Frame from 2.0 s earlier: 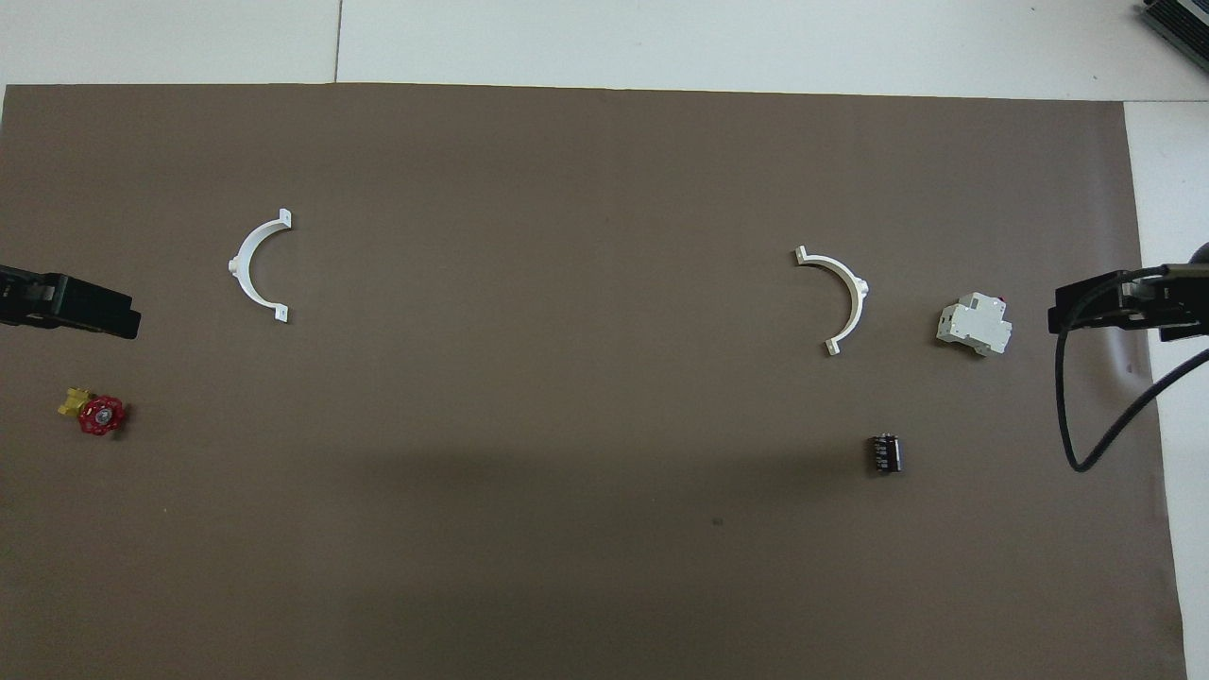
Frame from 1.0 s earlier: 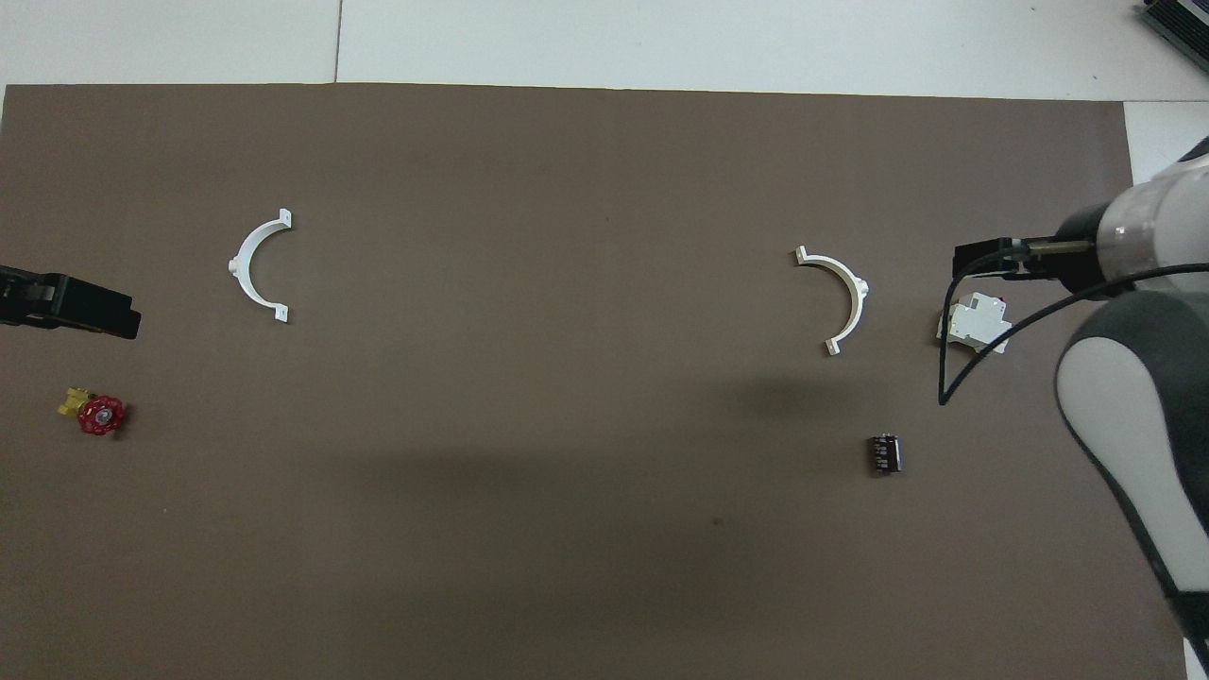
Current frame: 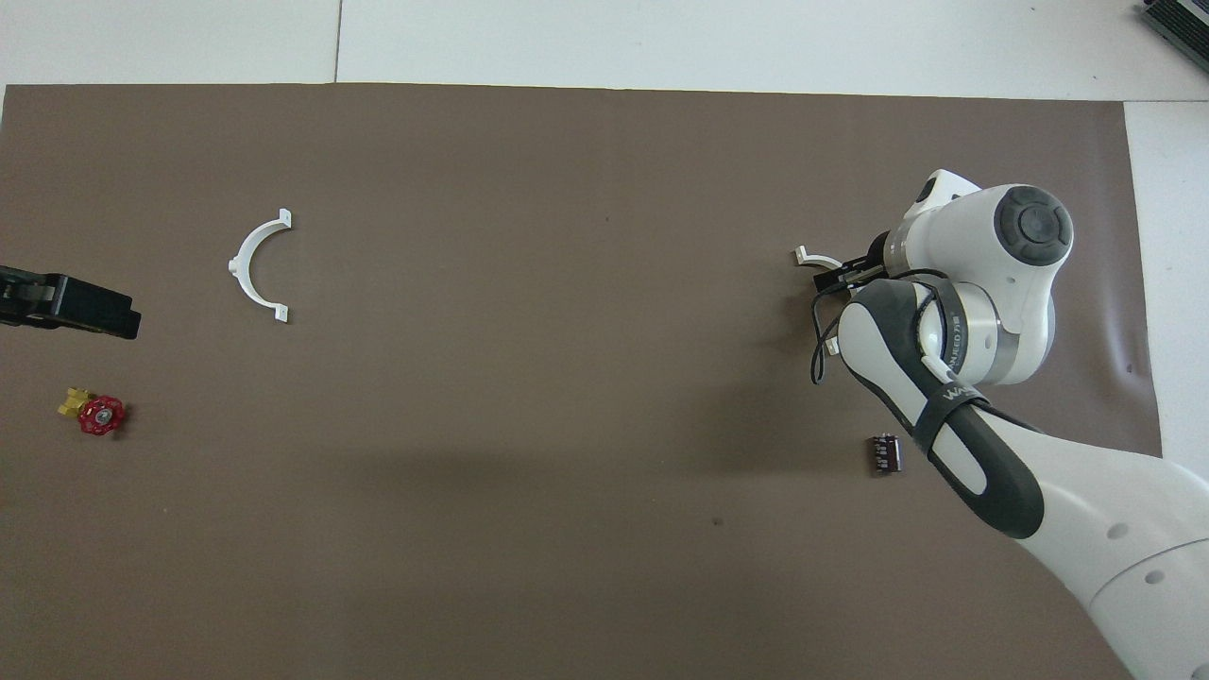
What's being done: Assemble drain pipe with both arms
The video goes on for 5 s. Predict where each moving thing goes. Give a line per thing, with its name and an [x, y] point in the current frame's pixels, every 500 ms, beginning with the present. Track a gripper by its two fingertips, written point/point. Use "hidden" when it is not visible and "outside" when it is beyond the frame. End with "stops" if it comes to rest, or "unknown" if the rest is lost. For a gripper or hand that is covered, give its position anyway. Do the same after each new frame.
white half-ring pipe clamp: [833, 300] [833, 299] [806, 286] [651, 317] [604, 343] [615, 350] stops
robot's left gripper: [125, 323]/[14, 311] [126, 328]/[15, 317] [125, 331]/[15, 319] [111, 316]/[1, 308] [129, 268]/[28, 261] [177, 223]/[93, 220] [233, 231]/[162, 230] [254, 241]/[190, 241] [264, 257]/[203, 258] [257, 256]/[218, 257] [251, 256]/[237, 256]
robot's right gripper: [881, 263]/[825, 281] [863, 276]/[844, 283] [841, 265]/[827, 270] [678, 304]/[663, 309] [631, 329]/[618, 334] [643, 335]/[629, 338] [641, 341]/[627, 345] [650, 340]/[621, 349] [689, 305]/[621, 321] [864, 252]/[783, 250] [1061, 277]/[962, 261]

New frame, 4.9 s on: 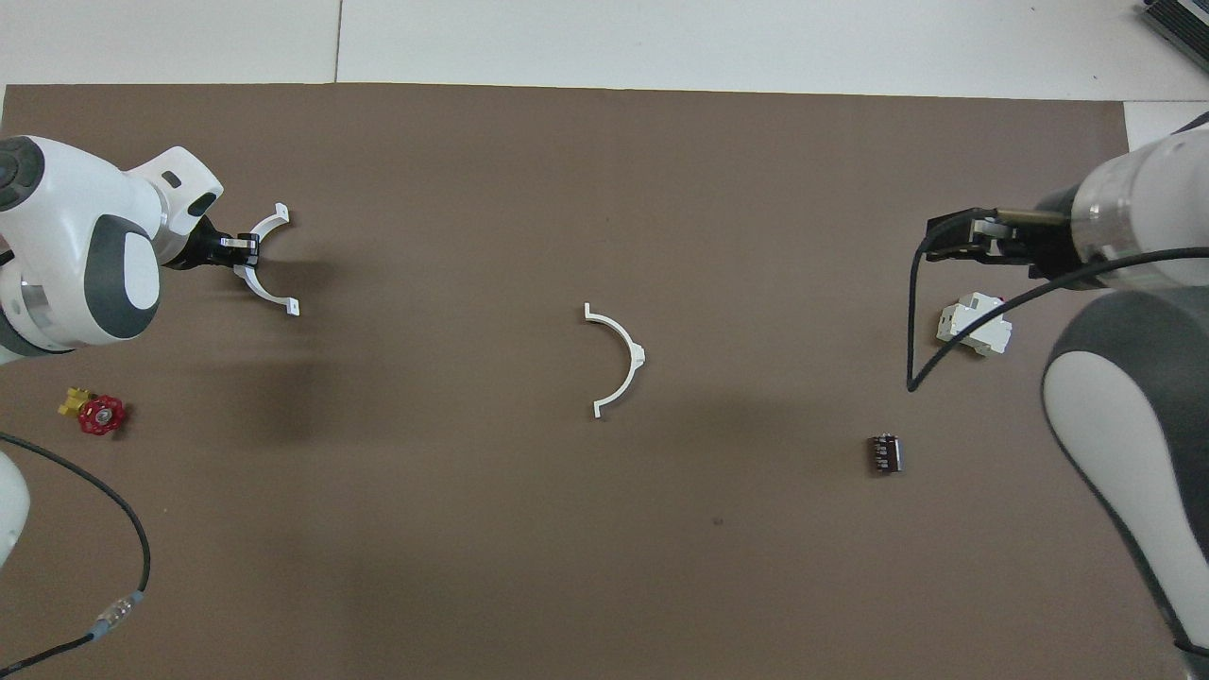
white half-ring pipe clamp: [266, 261] [324, 258] [414, 280] [507, 318] [539, 341] [552, 350] [559, 357] stops
robot's left gripper: [249, 257]/[235, 257] [308, 250]/[294, 248] [396, 263]/[383, 258] [492, 304]/[479, 300] [523, 329]/[509, 327] [537, 341]/[522, 340] [543, 351]/[529, 349] stops
robot's right gripper: [1036, 270]/[940, 255] [1206, 324]/[1098, 308] [1186, 333]/[1078, 323] [1169, 346]/[1064, 336] stops

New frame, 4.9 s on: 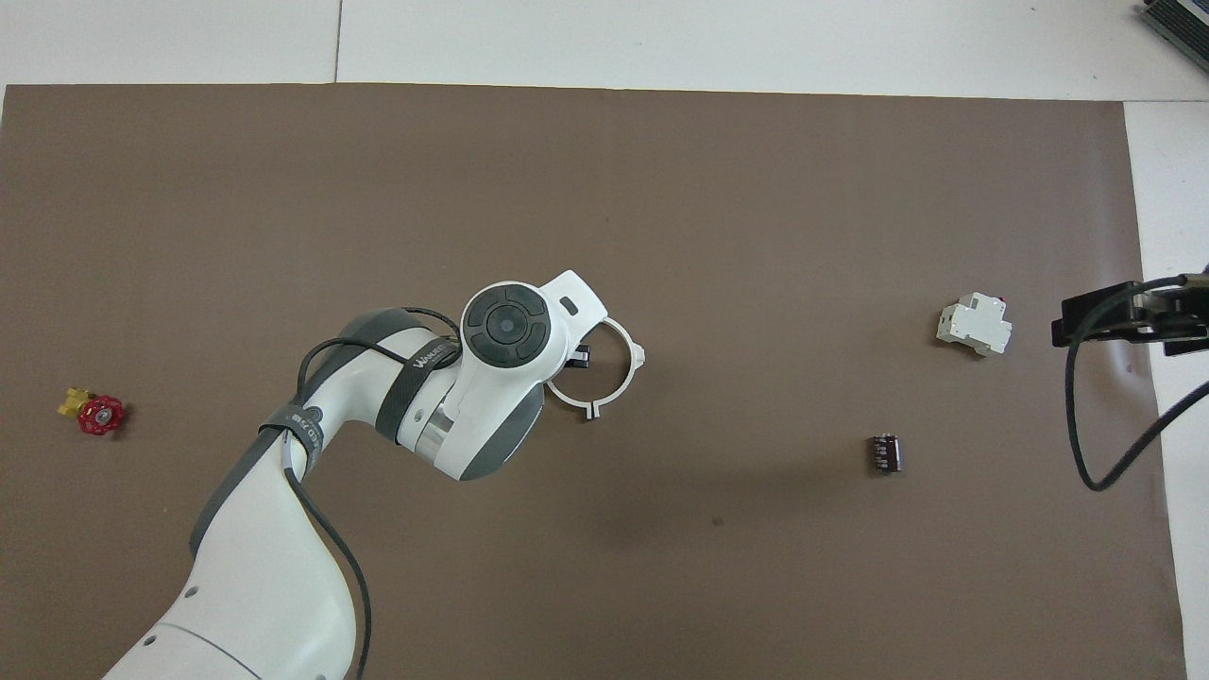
robot's left gripper: [546, 355]/[532, 354] [546, 355]/[532, 354] [546, 355]/[532, 354] [548, 353]/[534, 352] [555, 346]/[532, 345] [569, 345]/[518, 342] [575, 343]/[511, 340] [572, 322]/[508, 321] [511, 257]/[450, 256] [369, 257]/[289, 248] [218, 287]/[128, 275]

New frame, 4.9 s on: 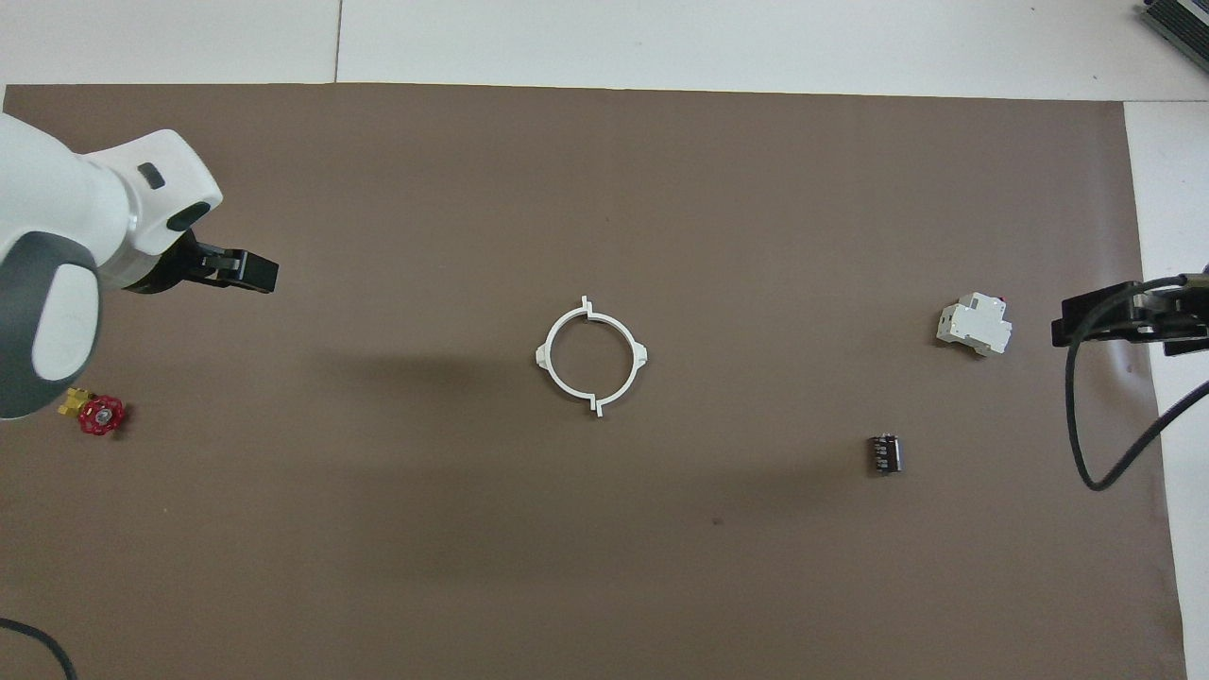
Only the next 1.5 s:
robot's left gripper: [259, 279]/[173, 268] [134, 286]/[33, 274] [65, 294]/outside [85, 329]/outside

